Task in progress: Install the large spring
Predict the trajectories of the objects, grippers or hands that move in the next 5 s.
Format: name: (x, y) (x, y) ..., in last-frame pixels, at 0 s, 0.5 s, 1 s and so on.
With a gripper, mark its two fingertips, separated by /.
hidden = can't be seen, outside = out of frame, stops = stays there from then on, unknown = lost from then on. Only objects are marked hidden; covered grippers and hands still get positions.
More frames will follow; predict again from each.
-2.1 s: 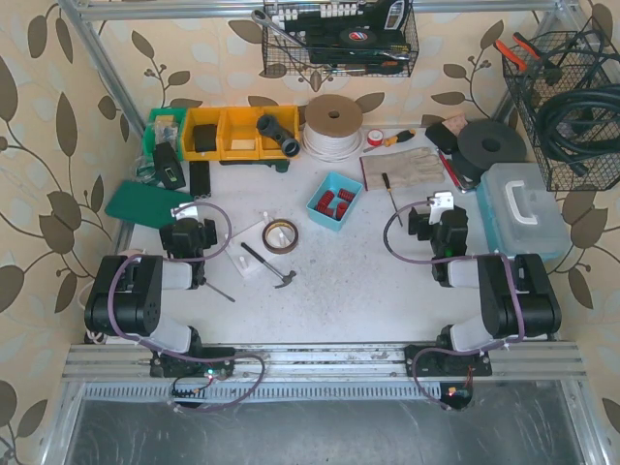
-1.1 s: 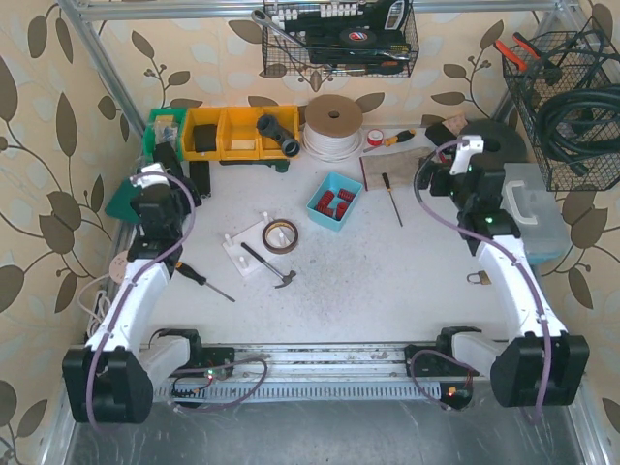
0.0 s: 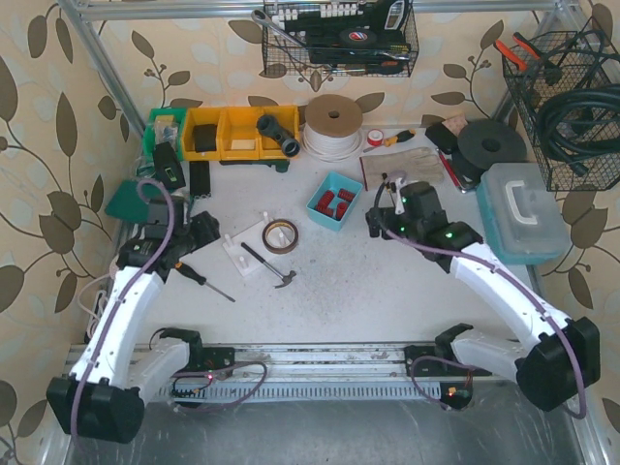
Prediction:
brown tape roll: (280, 235) (280, 235) (280, 235) (280, 235) (281, 234) (281, 234) (281, 236) (279, 228) (265, 203) (241, 185) (235, 180)
robot's left gripper: (197, 233)/(218, 223) (240, 237)/(254, 236) (256, 233)/(268, 234) (264, 234)/(274, 235) (266, 232)/(275, 233) (262, 230)/(272, 231) (265, 236)/(270, 237) (264, 230)/(269, 231) (248, 197)/(253, 197) (218, 194)/(223, 193) (221, 182)/(225, 181)
robot's right gripper: (367, 216)/(402, 213) (363, 215)/(399, 210) (366, 218)/(402, 213) (366, 217)/(402, 212) (366, 217)/(402, 212) (367, 216)/(403, 212) (366, 218)/(401, 213) (352, 222)/(384, 215) (328, 237)/(355, 221) stops

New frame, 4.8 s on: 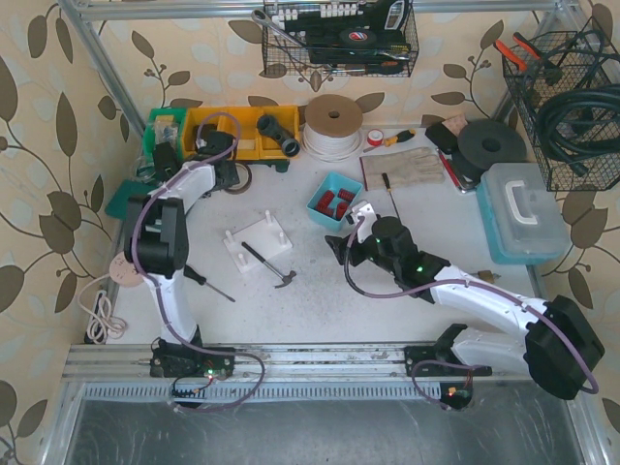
robot's left gripper: (219, 181)/(223, 180) (215, 181)/(229, 177) (212, 190)/(230, 182) (233, 205)/(250, 199) (246, 253)/(257, 245) (264, 264)/(272, 256) (265, 268)/(272, 261) (266, 268)/(272, 261) (270, 265)/(273, 262) (273, 257)/(276, 255) (256, 222)/(260, 220)
robot's right gripper: (327, 237)/(354, 220) (329, 237)/(356, 219) (331, 236)/(360, 219) (337, 228)/(368, 213) (338, 228)/(369, 213) (342, 227)/(373, 213) stops

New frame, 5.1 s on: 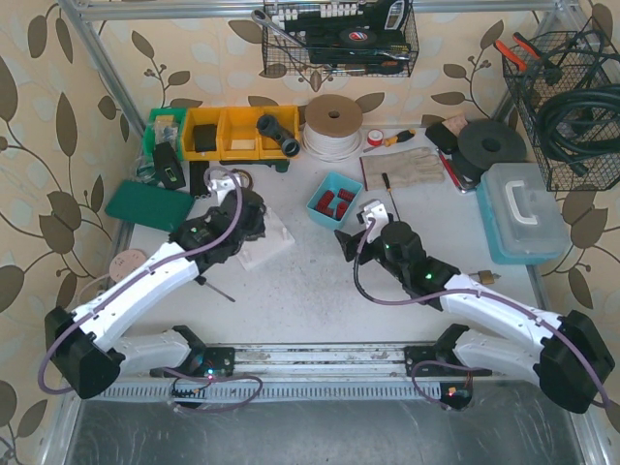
robot's left gripper: (243, 210)/(248, 209) (199, 208)/(203, 208) (195, 227)/(199, 227) (189, 230)/(204, 232) (176, 202)/(205, 199) (198, 188)/(223, 184) (272, 207)/(285, 211) (317, 187)/(327, 199) (331, 191)/(334, 205) (336, 199)/(334, 215) (342, 199)/(339, 214)
robot's right gripper: (336, 232)/(366, 216) (315, 250)/(341, 226) (313, 250)/(340, 224) (322, 241)/(353, 219) (332, 237)/(366, 219) (347, 229)/(383, 217) (354, 226)/(391, 217) (362, 221)/(400, 214) (363, 221)/(401, 215) (366, 219)/(405, 214) (367, 218)/(406, 213)

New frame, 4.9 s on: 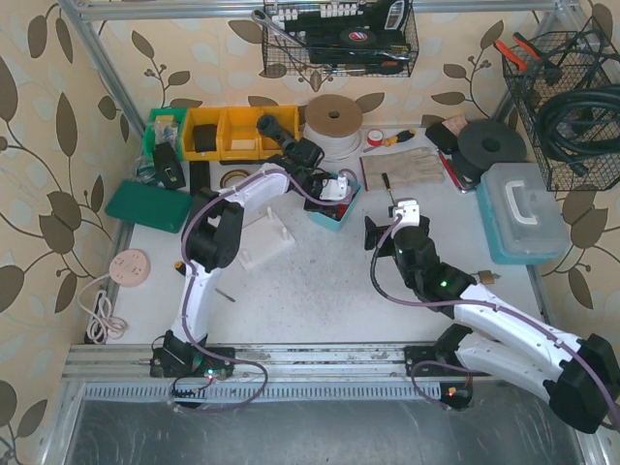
red coil spring: (340, 210) (340, 210) (340, 210) (340, 209) (340, 202) (333, 187) (314, 182) hidden hidden hidden hidden
robot's left gripper: (341, 199)/(338, 214) (345, 200)/(341, 215) (345, 203)/(342, 216) (344, 206)/(342, 216) (341, 196)/(340, 206) (335, 180)/(337, 190) (312, 174)/(317, 183) (269, 184)/(278, 190) (221, 208)/(233, 210) (219, 214)/(231, 215) (222, 223)/(234, 224)
robot's right gripper: (367, 218)/(406, 213) (368, 218)/(407, 213) (369, 217)/(408, 212) (370, 218)/(409, 213) (369, 219)/(408, 214) (369, 220)/(407, 215) (356, 222)/(393, 213) (351, 224)/(387, 213) stops

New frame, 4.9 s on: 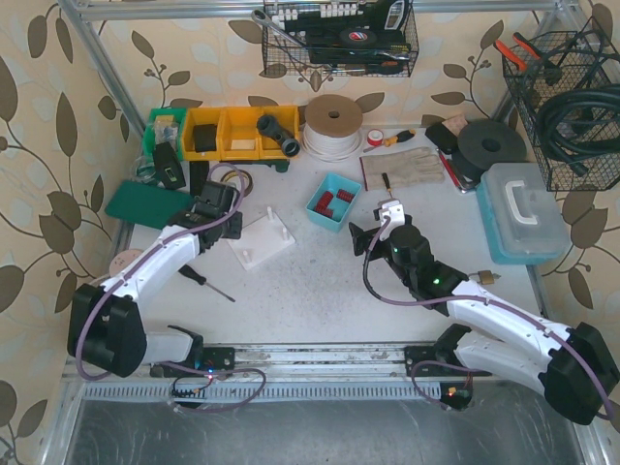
red coil spring: (346, 195) (346, 195) (346, 195) (346, 195) hidden hidden hidden hidden hidden (342, 195) (333, 196)
robot's left gripper: (222, 221)/(233, 222) (225, 228)/(236, 229) (219, 227)/(242, 228) (227, 213)/(255, 215) (233, 218)/(260, 223) (227, 214)/(256, 219) (227, 215)/(256, 221) (227, 215)/(256, 221) (226, 215)/(255, 220) (219, 214)/(254, 218) (240, 211)/(267, 211)
robot's right gripper: (351, 224)/(386, 214) (350, 225)/(385, 214) (350, 226)/(384, 215) (350, 202)/(373, 197) (333, 196)/(346, 187) (334, 196)/(345, 188) (339, 203)/(349, 194) (339, 201)/(346, 195) (334, 197)/(341, 191) (332, 190)/(339, 183) (320, 201)/(326, 192)

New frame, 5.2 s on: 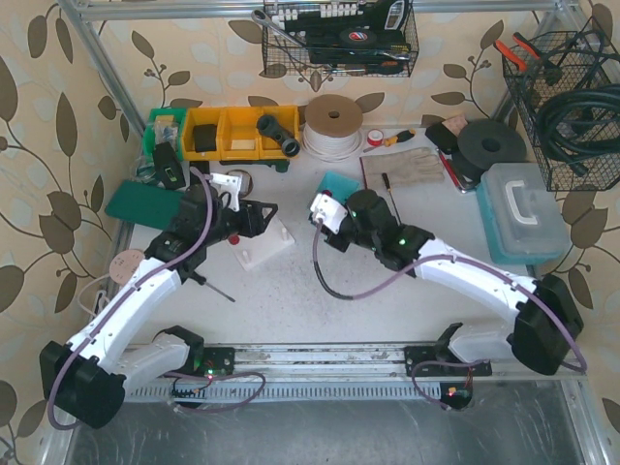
red coil spring: (326, 198) (304, 227) (300, 228) (297, 234) (294, 236) (294, 234) (294, 220) hidden hidden hidden hidden
robot's left gripper: (260, 205)/(277, 208) (284, 229)/(302, 237) (278, 220)/(296, 228) (289, 225)/(304, 231) (298, 231)/(304, 233) (297, 233)/(304, 235) (284, 209)/(293, 212) (266, 189)/(276, 192) (266, 195)/(276, 198) stops
robot's right gripper: (314, 221)/(319, 211) (303, 231)/(308, 220) (299, 233)/(304, 222) (294, 237)/(300, 226) (295, 240)/(300, 229) (294, 245)/(304, 225) (306, 245)/(333, 212) (343, 230)/(379, 211) (346, 229)/(382, 213) stops

